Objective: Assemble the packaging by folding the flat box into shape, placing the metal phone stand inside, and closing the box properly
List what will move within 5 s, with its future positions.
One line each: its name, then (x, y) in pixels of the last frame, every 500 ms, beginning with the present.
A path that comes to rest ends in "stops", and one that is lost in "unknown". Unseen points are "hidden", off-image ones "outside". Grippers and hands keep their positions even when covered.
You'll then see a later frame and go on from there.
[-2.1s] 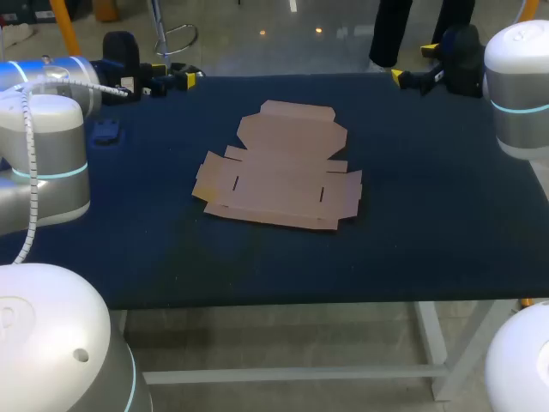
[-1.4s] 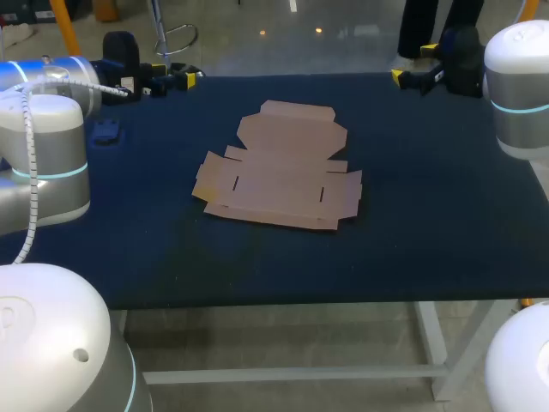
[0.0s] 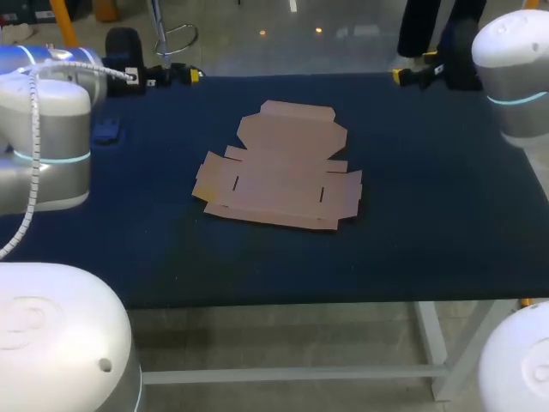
robot's left gripper: (176, 76) (178, 82) (179, 88) (178, 97) (178, 96) (178, 104) (180, 115) (179, 125) (180, 132) (180, 137) (178, 142)
robot's right gripper: (415, 67) (420, 74) (426, 84) (426, 92) (424, 91) (426, 101) (419, 118) (409, 135) (392, 157) (379, 177) (362, 181)

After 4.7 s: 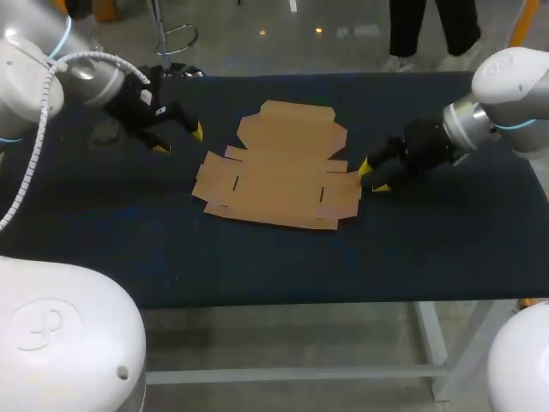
brown cardboard box: (280, 170) (280, 170) (279, 175) (283, 191) (284, 192) (286, 194) (286, 196) (286, 200) stops
robot's left gripper: (180, 139) (177, 142) (176, 143) (181, 143) (183, 143) (185, 145) (184, 146) (185, 150) (185, 150) (188, 144) (185, 140)
robot's right gripper: (372, 180) (358, 182) (356, 184) (361, 191) (365, 196) (367, 195) (367, 200) (368, 208) (365, 206) (384, 186) (406, 153)

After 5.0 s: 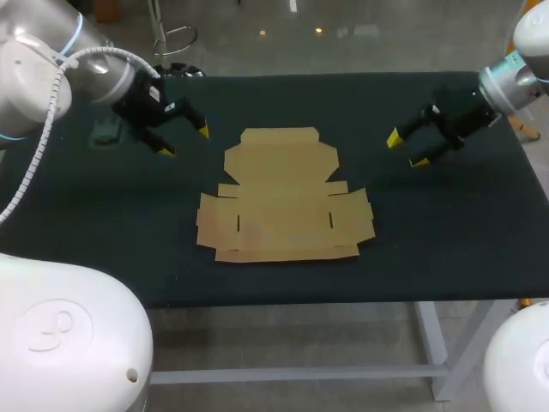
robot's left gripper: (185, 140) (183, 139) (179, 149) (179, 151) (195, 160) (195, 166) (196, 170) (198, 176) (204, 182) stops
robot's right gripper: (406, 153) (401, 139) (387, 141) (383, 144) (379, 163) (372, 178) (374, 182) (372, 185) (367, 186) (365, 186) (357, 186)

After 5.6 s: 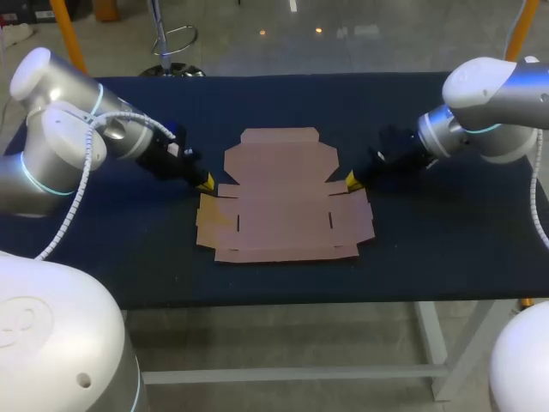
robot's left gripper: (208, 184) (208, 185) (211, 188) (215, 186) (222, 183) (226, 183) (231, 184) (235, 185) (238, 186) (241, 187) (247, 189)
robot's right gripper: (352, 185) (348, 184) (348, 184) (346, 183) (341, 181) (336, 182) (336, 183) (333, 179) (329, 182) (325, 185) (321, 189)

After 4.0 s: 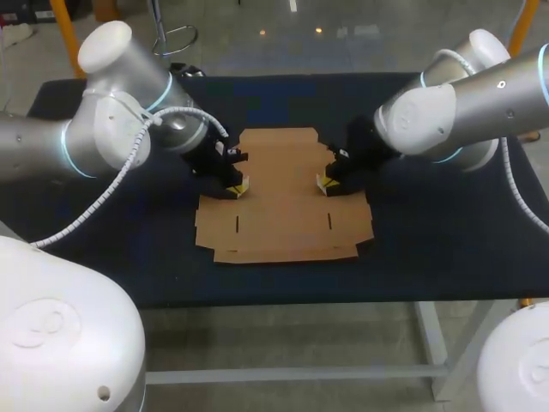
robot's left gripper: (238, 186) (241, 187) (247, 189) (243, 182) (226, 175) (213, 182) (201, 195) (194, 212) (189, 241) (189, 258) (196, 261)
robot's right gripper: (329, 182) (325, 185) (321, 189) (323, 183) (347, 177) (370, 183) (390, 201) (401, 225) (404, 249) (400, 263) (388, 265)

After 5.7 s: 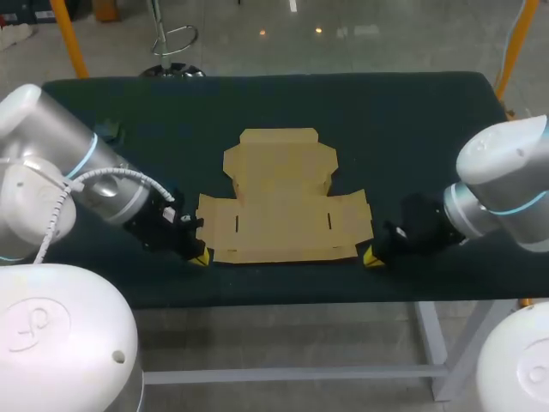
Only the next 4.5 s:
robot's left gripper: (202, 258) (202, 257) (202, 261) (203, 265) (211, 264) (211, 263) (198, 258) (208, 254) (214, 254) (217, 249)
robot's right gripper: (372, 261) (367, 258) (366, 256) (362, 255) (360, 253) (360, 253) (360, 253) (357, 252) (354, 250) (350, 246)

